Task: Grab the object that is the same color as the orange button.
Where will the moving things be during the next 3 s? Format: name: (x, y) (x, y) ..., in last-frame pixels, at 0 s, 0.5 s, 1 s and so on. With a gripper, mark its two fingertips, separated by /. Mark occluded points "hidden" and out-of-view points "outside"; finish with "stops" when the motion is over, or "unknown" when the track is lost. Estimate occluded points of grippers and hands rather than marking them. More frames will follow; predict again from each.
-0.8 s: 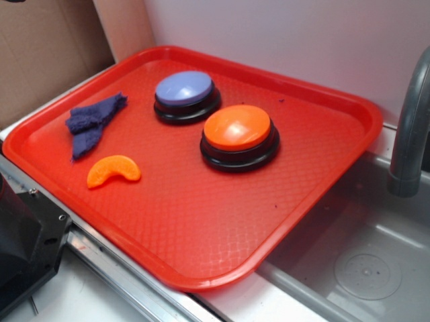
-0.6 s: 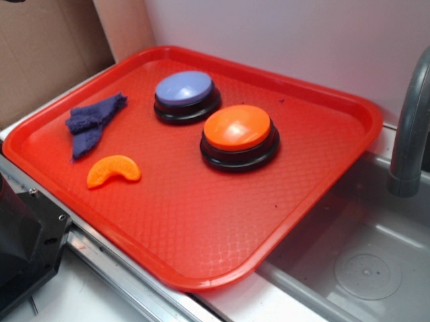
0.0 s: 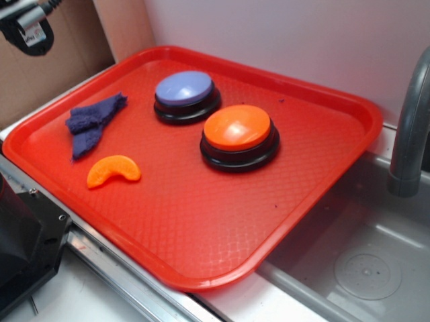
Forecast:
orange toy fruit slice: (114, 170) (114, 170) (114, 170) (114, 168) (112, 167) (110, 167) (117, 125)
black robot gripper: (39, 53)/(30, 20) (71, 115)/(63, 77) (98, 168)/(92, 128) (111, 191)/(109, 154) (110, 191)/(109, 157) (107, 190)/(107, 158) (117, 148)/(115, 117)

